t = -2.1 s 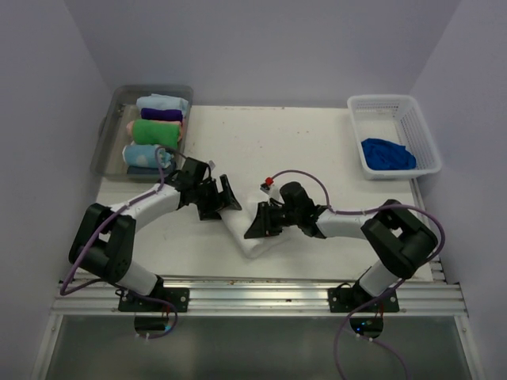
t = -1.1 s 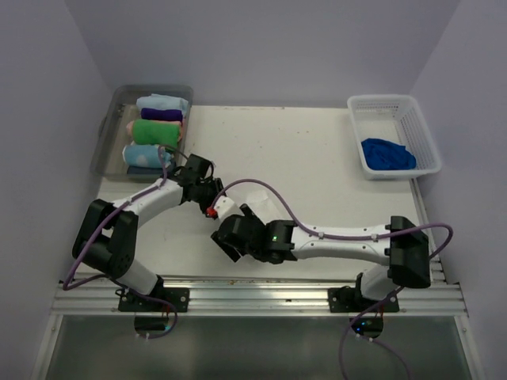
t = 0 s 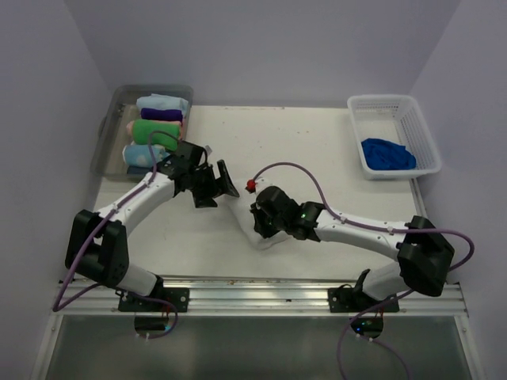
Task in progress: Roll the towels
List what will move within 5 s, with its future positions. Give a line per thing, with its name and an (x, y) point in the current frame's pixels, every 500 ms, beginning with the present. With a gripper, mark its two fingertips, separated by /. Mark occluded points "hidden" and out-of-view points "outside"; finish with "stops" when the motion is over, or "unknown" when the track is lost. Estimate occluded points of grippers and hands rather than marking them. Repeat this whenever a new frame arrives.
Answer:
robot's left gripper: (218, 205)/(238, 195) (224, 206)/(243, 197) (235, 207)/(252, 198) (245, 204)/(247, 203) (236, 210)/(239, 209) (234, 212)/(238, 210) (224, 208)/(243, 197) (233, 214)/(252, 202) (241, 215)/(252, 208) (241, 214)/(252, 208) (236, 217)/(255, 207)
robot's right gripper: (257, 228)/(257, 228) (258, 229)/(258, 229) (257, 230)/(258, 230) (255, 222)/(268, 220) (233, 244)/(253, 227) (246, 240)/(249, 237) (258, 229)/(260, 228) (254, 229)/(255, 229) (251, 229)/(258, 229) (232, 228)/(256, 216) (252, 235)/(261, 230)

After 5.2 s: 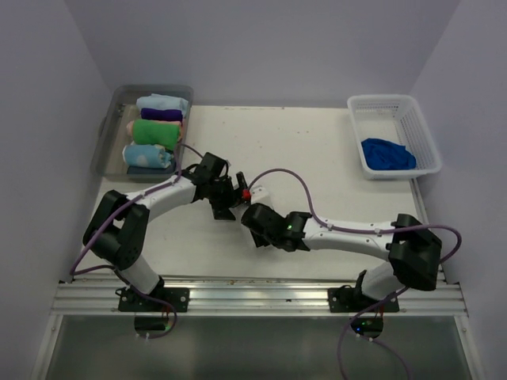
white towel: (252, 217) (250, 219) (249, 210) (247, 195) (229, 163) (183, 101) (164, 92) (155, 99) (152, 88) (149, 76) (155, 92)
robot's left gripper: (236, 217)/(256, 206) (237, 218)/(257, 207) (244, 218)/(255, 211) (248, 212)/(252, 210) (224, 146)/(228, 143) (170, 94)/(172, 89) (159, 97)/(160, 92) (151, 104)/(152, 99) (149, 88)/(148, 83) (148, 78)/(147, 73) (155, 98)/(154, 94)
robot's right gripper: (257, 234)/(265, 230) (253, 235)/(260, 232) (251, 236)/(259, 233) (257, 222)/(280, 212) (287, 204)/(315, 198) (281, 208)/(309, 203) (277, 213)/(304, 208) (273, 216)/(299, 210) (271, 217)/(297, 211) stops

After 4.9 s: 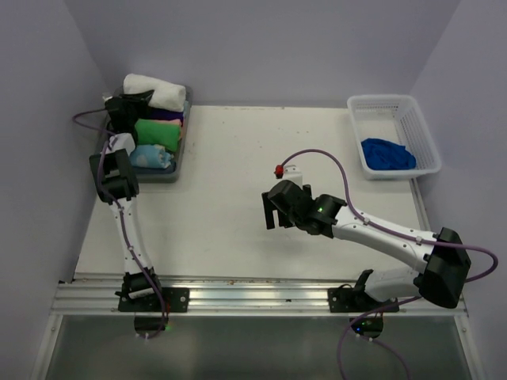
white towel: (155, 92) (155, 94) (155, 95) (154, 98) (154, 100) stops
robot's left gripper: (154, 97)/(153, 93) (155, 108)/(152, 89) (154, 112)/(151, 90) (153, 117)/(152, 94) (148, 115)/(149, 92) (145, 109)/(147, 86) (143, 95)/(144, 73) (157, 90)/(158, 71) (157, 88)/(160, 70) (138, 75)/(145, 55) (144, 83)/(167, 69)
robot's right gripper: (270, 218)/(296, 212) (270, 217)/(295, 212) (270, 217)/(295, 212) (270, 215)/(296, 209) (271, 215)/(297, 210) (270, 217)/(296, 212) (270, 217)/(296, 211) (270, 218)/(295, 213) (270, 217)/(296, 213) (273, 213)/(299, 209) (299, 184)/(326, 184)

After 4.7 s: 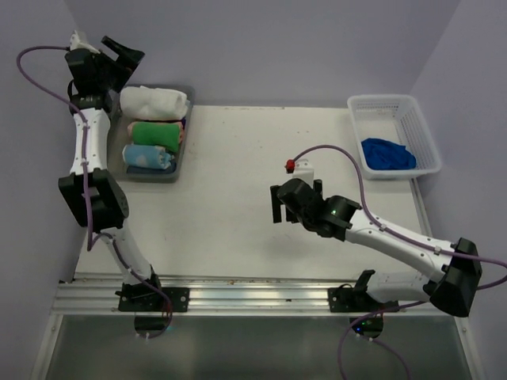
dark blue towel: (387, 154) (387, 154) (385, 144) (380, 128) (346, 141) (307, 173) (308, 174) (308, 172) (294, 166) (278, 163) (263, 168)
robot's left gripper: (130, 73)/(143, 54) (188, 123)/(214, 116) (207, 173)/(234, 173) (203, 174)/(231, 173) (173, 160)/(201, 152) (202, 185)/(229, 181) (265, 212)/(287, 218) (268, 204)/(268, 204) (222, 152)/(222, 152) (204, 152)/(204, 152) (196, 144)/(196, 144)
robot's right gripper: (277, 209)/(304, 204) (339, 142)/(364, 151) (371, 148)/(389, 159) (386, 139)/(386, 139) (331, 109)/(332, 109) (288, 186)/(305, 186) (336, 181)/(355, 187) (342, 183)/(362, 190) (322, 178)/(339, 186) (304, 169)/(317, 178) (299, 151)/(307, 156)

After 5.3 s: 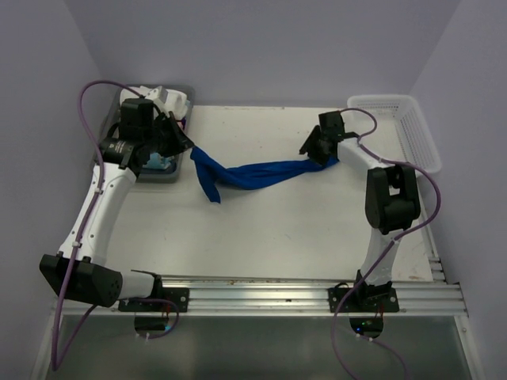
dark blue towel: (255, 173) (256, 168) (258, 158) (272, 154) (260, 178) (257, 178) (256, 179) (254, 182) (266, 197) (264, 203) (263, 207)
robot's left gripper: (193, 144)/(193, 144) (191, 144)/(191, 144) (176, 140)/(176, 140) (151, 125)/(151, 125) (171, 151)/(171, 151) (170, 151)/(170, 151) (169, 152)/(169, 152) (168, 149)/(168, 149) (173, 183)/(175, 183) (158, 220)/(171, 211) (171, 238)/(184, 229)
robot's right gripper: (302, 154)/(312, 161) (315, 164)/(315, 164) (334, 118)/(334, 118) (370, 112)/(370, 112) (325, 163)/(337, 167) (323, 197)/(335, 204) (318, 197)/(322, 199) (346, 168)/(346, 168) (367, 202)/(367, 202) (361, 225)/(361, 225) (359, 226)/(359, 226)

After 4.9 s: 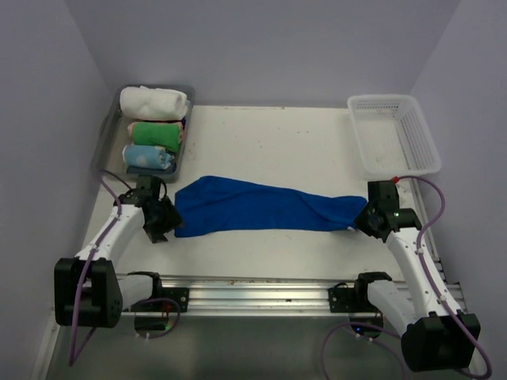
dark blue towel: (263, 207) (264, 206) (265, 204) (267, 204) (269, 212) (269, 212) (269, 212) (268, 207) (267, 199) (270, 186) (275, 156)
robot's left gripper: (167, 239)/(182, 228) (173, 240)/(186, 232) (178, 225)/(178, 225) (166, 195)/(166, 195) (168, 200)/(168, 200) (168, 201)/(168, 201) (169, 201)/(169, 201) (168, 193)/(168, 193) (159, 177)/(159, 177) (155, 171)/(155, 171) (126, 118)/(126, 118)
robot's right gripper: (359, 226)/(359, 226) (359, 226)/(359, 226) (359, 226)/(359, 226) (361, 220)/(366, 223) (349, 238)/(358, 245) (342, 239)/(350, 247) (343, 237)/(348, 243) (355, 229)/(355, 229) (369, 216)/(369, 216) (377, 188)/(377, 188) (427, 149)/(427, 149)

